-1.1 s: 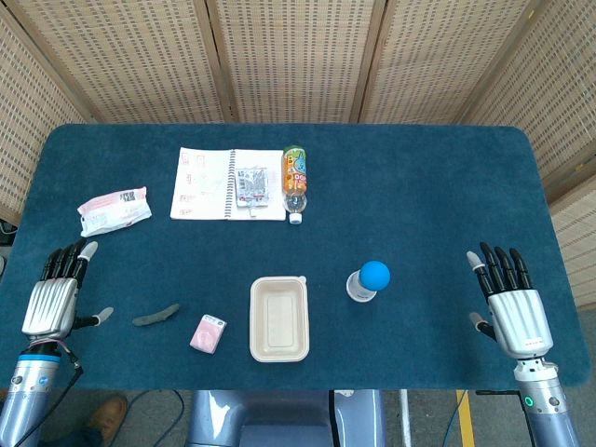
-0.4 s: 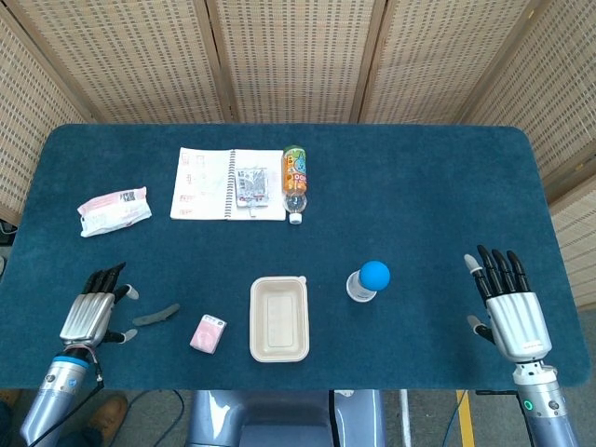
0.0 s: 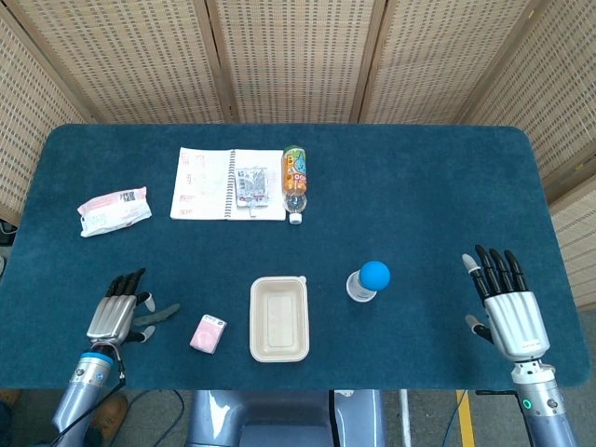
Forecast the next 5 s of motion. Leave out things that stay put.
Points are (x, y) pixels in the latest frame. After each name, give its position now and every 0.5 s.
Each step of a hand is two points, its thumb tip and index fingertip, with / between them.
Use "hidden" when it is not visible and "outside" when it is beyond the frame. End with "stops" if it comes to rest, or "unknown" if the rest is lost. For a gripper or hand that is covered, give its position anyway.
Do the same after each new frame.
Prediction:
grey-green plasticine strip: (156, 316) (156, 316) (156, 316) (156, 315) (154, 313) (155, 306) (178, 285) (224, 258) (268, 248) (300, 248) (304, 250)
left robot hand: (154, 328)/(153, 310) (152, 327)/(151, 312) (152, 326)/(150, 312) (151, 323)/(150, 312) (149, 320)/(148, 311) (149, 314)/(148, 307) (170, 294)/(169, 286) (216, 268)/(215, 259) (262, 258)/(261, 249) (294, 257)/(293, 248) (296, 259)/(295, 250)
right robot hand: (467, 316)/(464, 255) (468, 316)/(465, 254) (466, 317)/(463, 255) (467, 316)/(464, 254) (468, 316)/(465, 254) (467, 317)/(465, 254) (460, 312)/(456, 250) (435, 294)/(421, 233) (391, 276)/(372, 221) (348, 266)/(327, 219) (327, 262)/(309, 234)

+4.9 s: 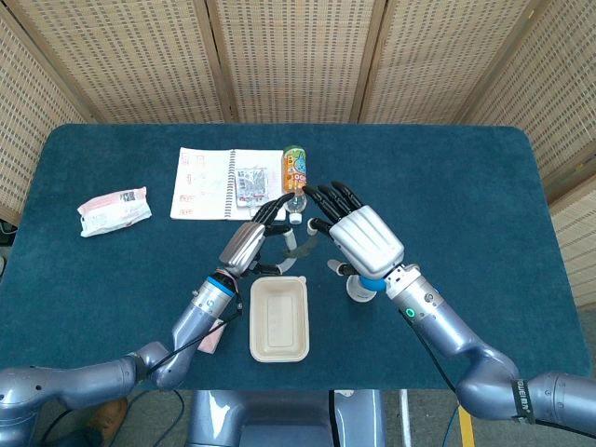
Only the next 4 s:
grey-green plasticine strip: (303, 249) (308, 254) (310, 254) (310, 254) (308, 252) (305, 244) (337, 234) (401, 235) (418, 237)
left robot hand: (295, 258)/(294, 249) (301, 262)/(299, 253) (302, 262)/(300, 254) (302, 261)/(300, 253) (299, 258)/(297, 250) (285, 247)/(283, 240) (237, 227)/(234, 223) (173, 213)/(167, 211) (143, 209)/(136, 207)
right robot hand: (329, 263)/(310, 233) (320, 258)/(305, 240) (320, 255)/(311, 244) (320, 255)/(313, 246) (323, 254)/(315, 246) (332, 247)/(325, 242) (359, 236)/(354, 231) (400, 227)/(395, 222) (418, 225)/(413, 220)

